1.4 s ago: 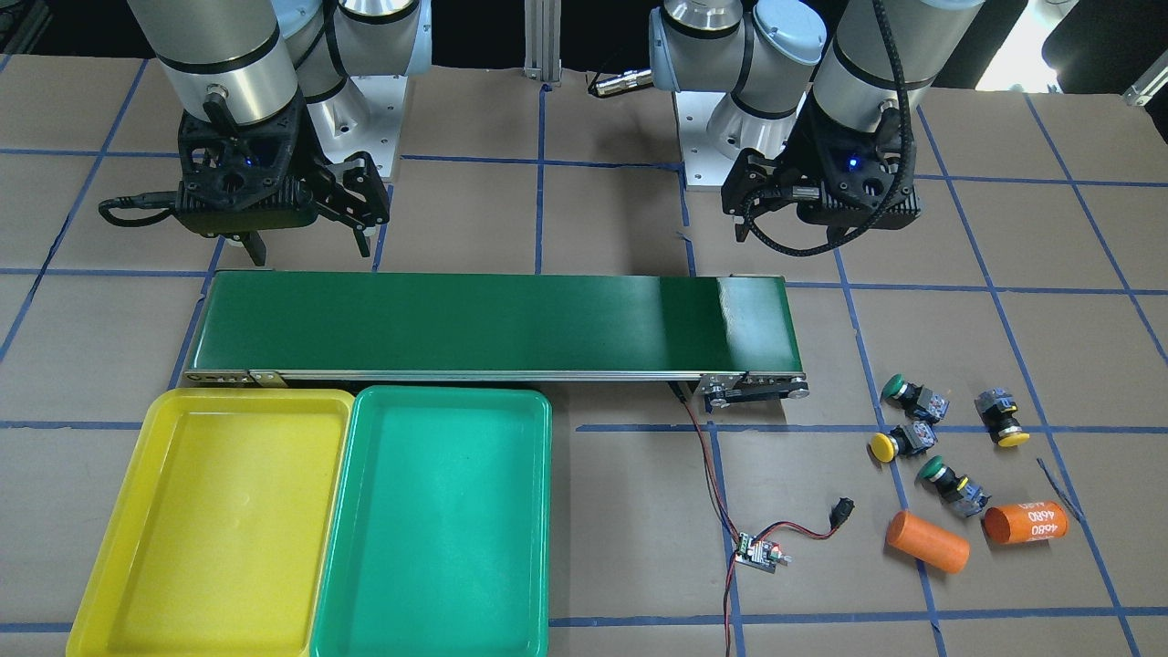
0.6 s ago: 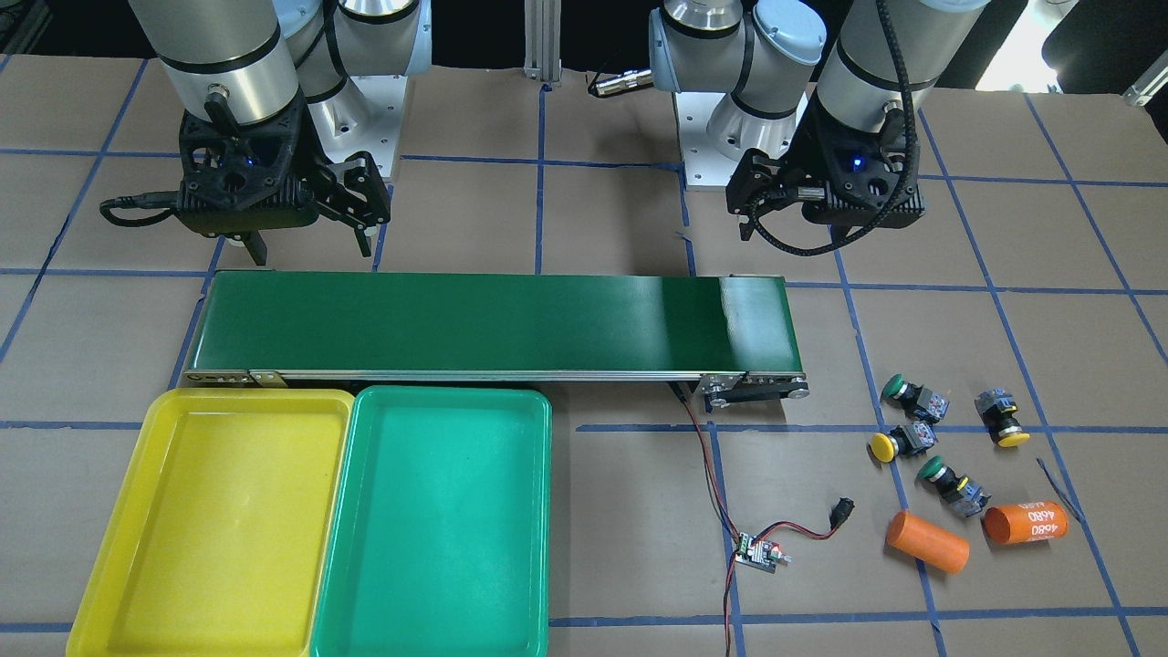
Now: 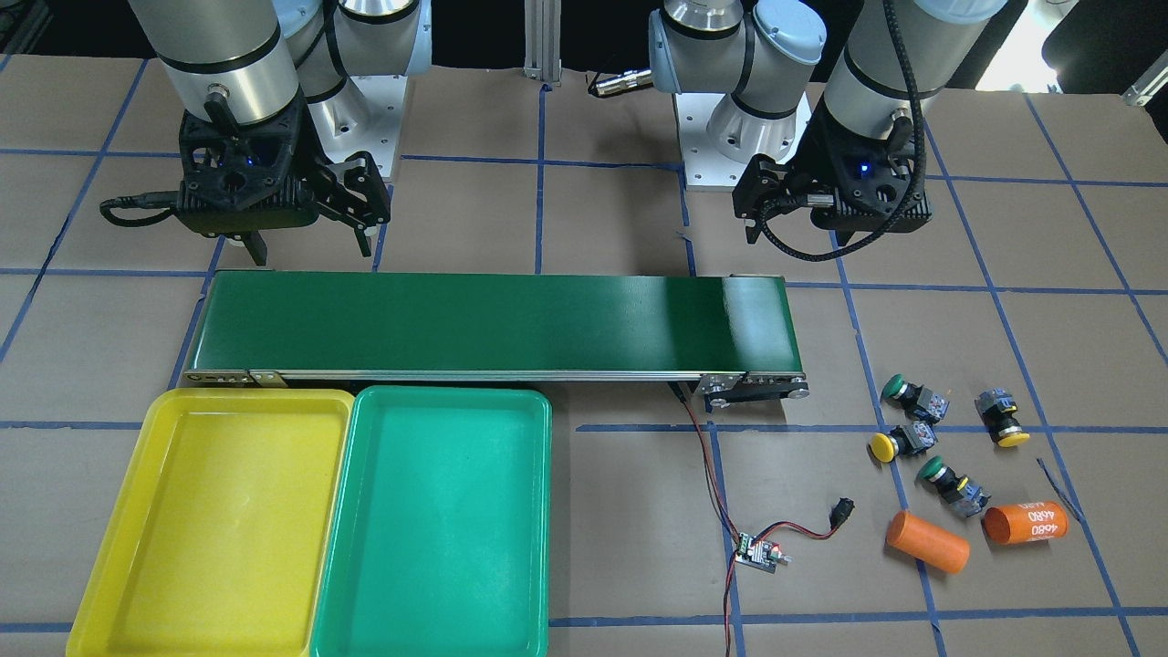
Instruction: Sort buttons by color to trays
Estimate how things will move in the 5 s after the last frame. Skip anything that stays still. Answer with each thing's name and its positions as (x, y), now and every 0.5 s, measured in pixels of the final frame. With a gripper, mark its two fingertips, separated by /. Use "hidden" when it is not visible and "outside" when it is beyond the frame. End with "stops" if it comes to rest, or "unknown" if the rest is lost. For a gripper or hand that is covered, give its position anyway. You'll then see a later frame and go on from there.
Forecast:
robot's left gripper: (833, 241)/(752, 238) (835, 247)/(754, 244) (861, 263)/(781, 259) (962, 356)/(881, 345) (983, 472)/(904, 454) (963, 522)/(890, 500) (960, 537)/(888, 512) (966, 552)/(894, 524) (971, 555)/(899, 528) (964, 553)/(894, 526) (959, 553)/(893, 528)

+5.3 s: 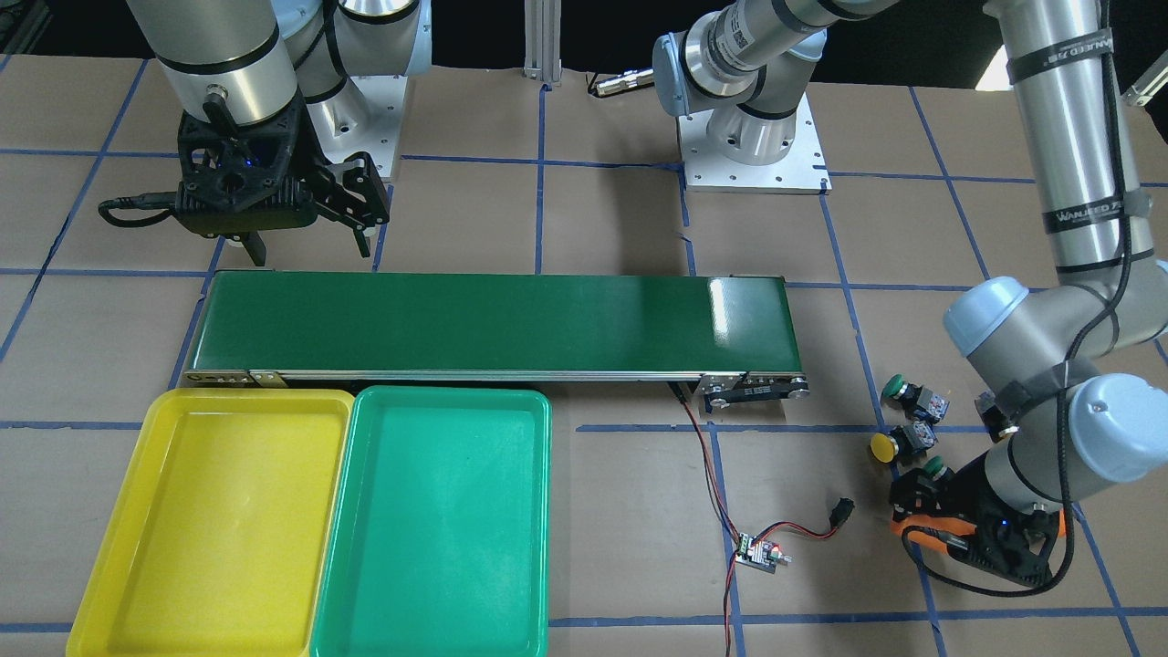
plain orange cylinder: (933, 531) (869, 435) (806, 338) (767, 289) (758, 303) (749, 308) (740, 310) (731, 312) (720, 312) (709, 312) (697, 312)
robot's left gripper: (962, 540)/(897, 516) (939, 411)/(870, 399) (823, 290)/(761, 290) (793, 292)/(735, 291) (785, 306)/(728, 301) (784, 308)/(726, 303) (793, 309)/(730, 304) (890, 334)/(820, 333) (1015, 403)/(946, 406) (1079, 481)/(1009, 481) (1078, 517)/(1010, 516)
robot's right gripper: (363, 251)/(267, 258) (363, 251)/(267, 258) (363, 251)/(267, 258) (363, 251)/(267, 258) (363, 251)/(267, 259) (361, 256)/(262, 265) (357, 259)/(257, 267) (356, 247)/(255, 254) (325, 219)/(228, 217) stops

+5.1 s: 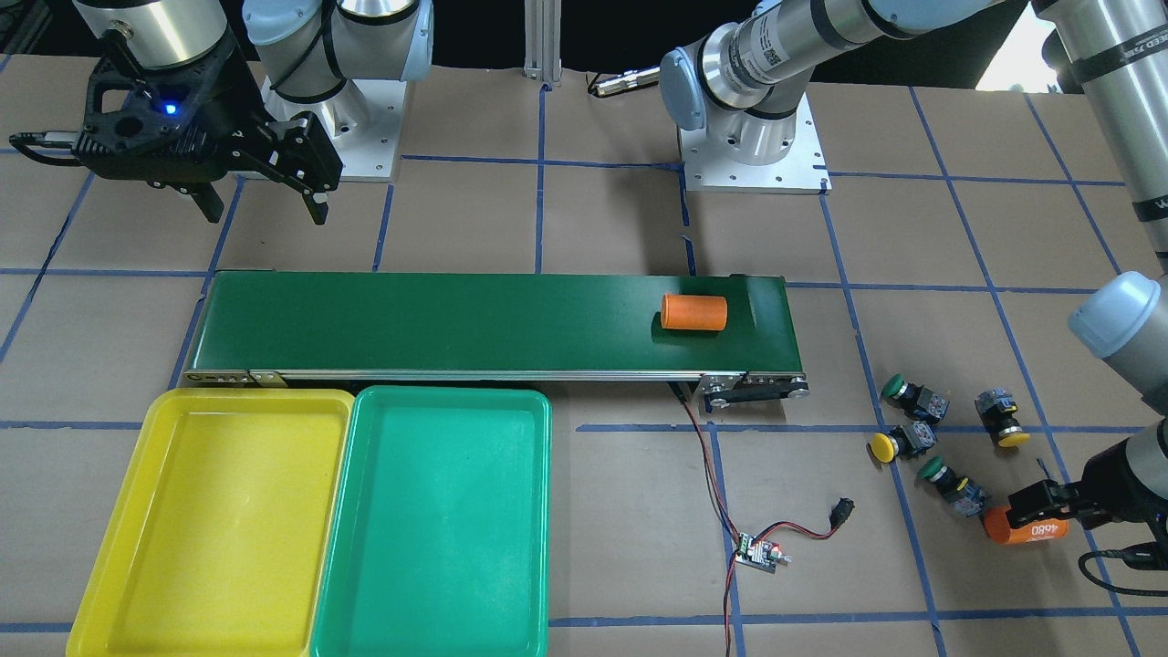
plain orange cylinder: (694, 312) (683, 312) (672, 312) (660, 312) (648, 312) (634, 312) (621, 312) (607, 312) (593, 312) (580, 312) (567, 312)
orange cylinder with white print: (1026, 524) (1026, 524) (1026, 523) (1027, 522) (1027, 520) (961, 447) (894, 374) (833, 327) (778, 314) (748, 315) (731, 318)
robot's left gripper: (1078, 522)/(1011, 521) (1082, 528)/(1015, 528) (1074, 528)/(1008, 528) (1063, 529)/(999, 528) (1058, 522)/(995, 522) (1072, 514)/(1010, 513) (979, 410)/(912, 407) (838, 308)/(777, 307) (792, 307)/(735, 305) (786, 311)/(725, 307) (811, 303)/(745, 300)

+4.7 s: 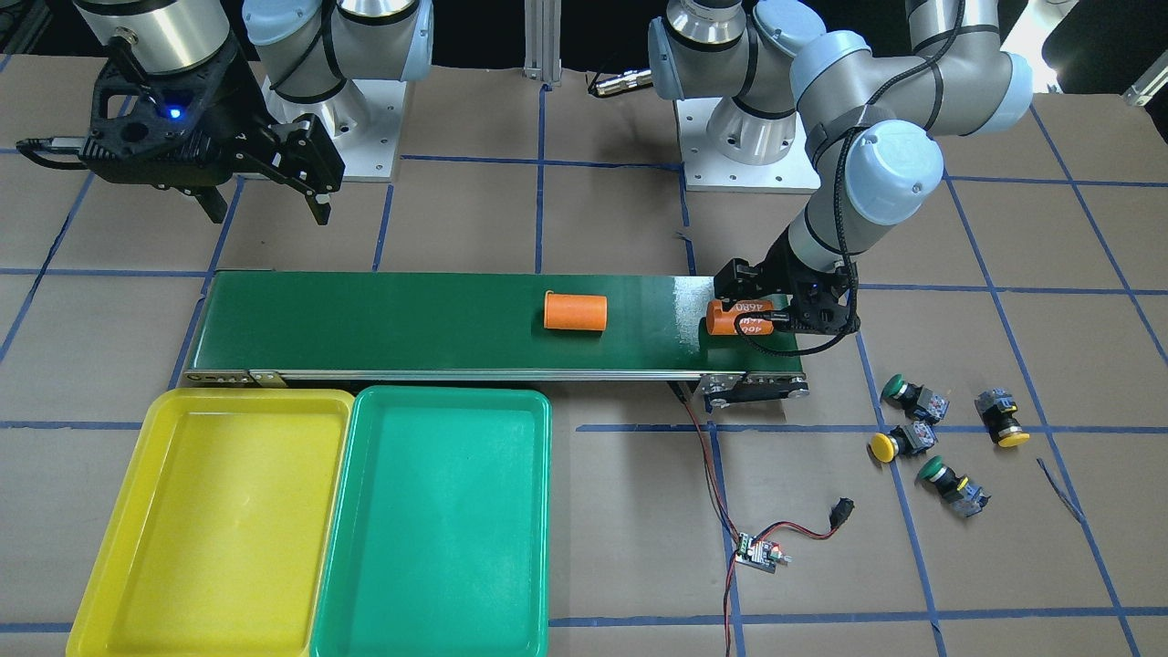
plain orange cylinder: (575, 312) (561, 312) (546, 312) (532, 312) (518, 312) (504, 312) (491, 312) (478, 312) (464, 311) (450, 311) (435, 310)
orange cylinder with white print: (739, 318) (726, 318) (712, 318) (699, 318) (685, 318) (672, 318) (658, 318) (644, 318) (631, 318) (617, 318) (604, 317)
yellow push button: (1002, 416) (1002, 416) (1002, 416) (1002, 416) (1003, 416) (1003, 416) (982, 410) (938, 397) (857, 362) (776, 327) (734, 312)
robot's left gripper: (789, 308)/(726, 305) (867, 298)/(796, 296) (1054, 339)/(983, 340) (1064, 389)/(1001, 389) (1032, 407)/(974, 406) (1011, 402)/(970, 401) (1008, 404)/(987, 403) (921, 376)/(898, 374) (781, 308)/(758, 307) (755, 287)/(734, 286) (779, 292)/(731, 291)

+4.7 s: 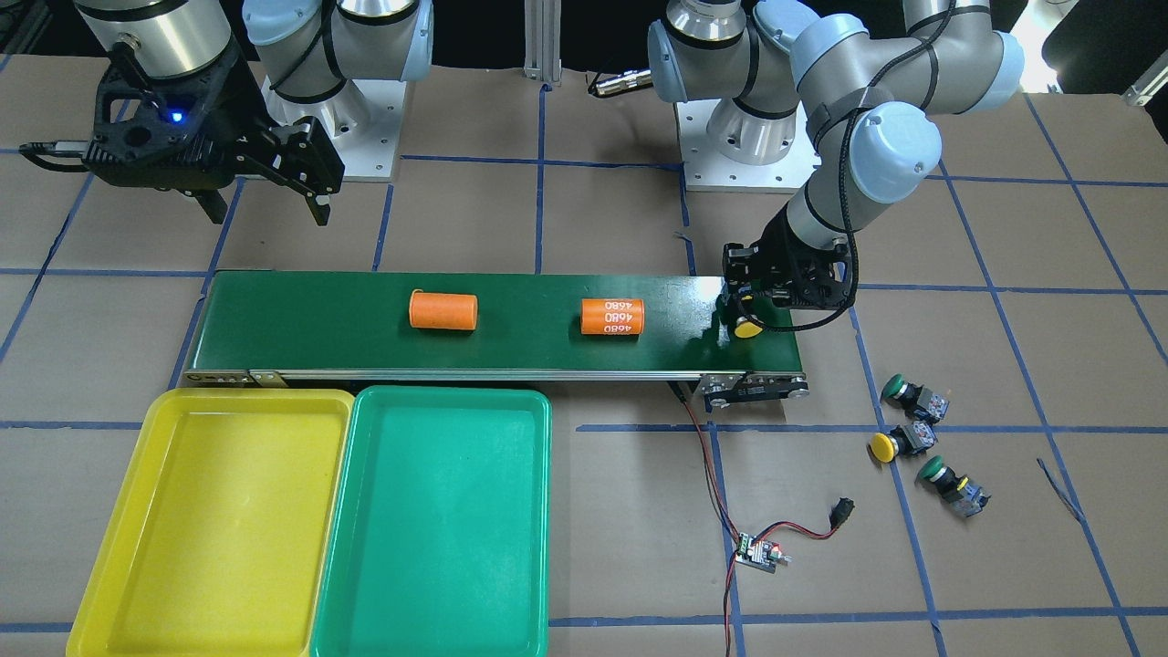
plain orange cylinder: (443, 310) (429, 310) (415, 310) (401, 310) (388, 310) (374, 310) (360, 310) (346, 309) (332, 308) (319, 308) (305, 308)
orange cylinder with white print: (611, 318) (598, 317) (585, 316) (571, 316) (558, 315) (544, 314) (530, 314) (517, 314) (503, 314) (489, 314) (476, 314)
yellow push button: (741, 312) (728, 311) (715, 311) (702, 310) (689, 310) (675, 310) (663, 310) (651, 310) (638, 310) (624, 310) (611, 310)
green push button: (954, 485) (954, 485) (954, 485) (954, 485) (954, 485) (954, 485) (937, 463) (916, 436) (848, 374) (782, 323) (769, 322)
robot's left gripper: (758, 288)/(731, 287) (819, 304)/(755, 303) (919, 367)/(854, 372) (984, 445)/(923, 455) (995, 485)/(938, 499) (992, 483)/(941, 501) (981, 495)/(960, 499) (968, 475)/(944, 475) (835, 377)/(811, 375) (787, 322)/(765, 319) (779, 328)/(757, 325)
robot's right gripper: (321, 219)/(227, 217) (322, 219)/(227, 217) (322, 219)/(227, 217) (322, 219)/(228, 217) (321, 218)/(227, 215) (322, 216)/(228, 213) (313, 198)/(216, 195) (314, 196)/(218, 192) (324, 180)/(230, 178) (332, 203)/(242, 203) (340, 283)/(252, 284)

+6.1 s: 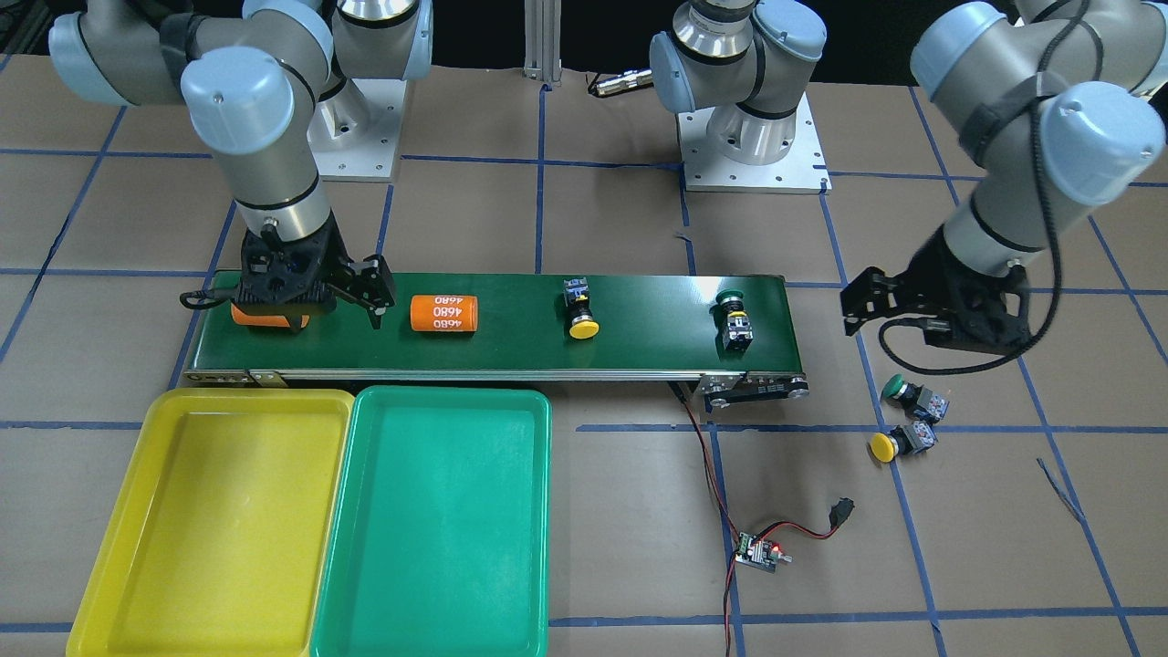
plain orange cylinder: (270, 308) (255, 307) (240, 307) (225, 307) (210, 307) (196, 305) (188, 300) stops
orange cylinder with white print: (443, 314) (429, 314) (415, 313) (400, 312) (386, 312) (371, 312) (355, 312) (341, 312) (327, 312) (312, 312) (301, 312)
yellow push button: (579, 308) (566, 308) (552, 308) (537, 308) (523, 308) (508, 308) (494, 308) (481, 307) (467, 307) (452, 307) (442, 307)
green push button: (734, 321) (721, 321) (707, 321) (692, 321) (678, 321) (664, 321) (649, 321) (636, 321) (622, 321) (608, 321) (599, 321)
yellow push button: (902, 440) (902, 440) (902, 440) (902, 440) (902, 440) (902, 443) (890, 436) (850, 395) (810, 354) (777, 336) (754, 323)
robot's left gripper: (917, 338)/(845, 329) (967, 378)/(901, 350) (950, 411)/(892, 374) (942, 438)/(890, 394) (936, 453)/(886, 407) (931, 461)/(885, 417) (911, 457)/(884, 435) (896, 418)/(863, 405) (826, 344)/(795, 345) (773, 307)/(745, 313) (787, 312)/(744, 324)
robot's right gripper: (374, 324)/(302, 326) (365, 274)/(286, 276) (372, 276)/(292, 279) (377, 288)/(300, 287) (374, 290)/(301, 286) (380, 290)/(310, 287) (384, 294)/(315, 292) stops

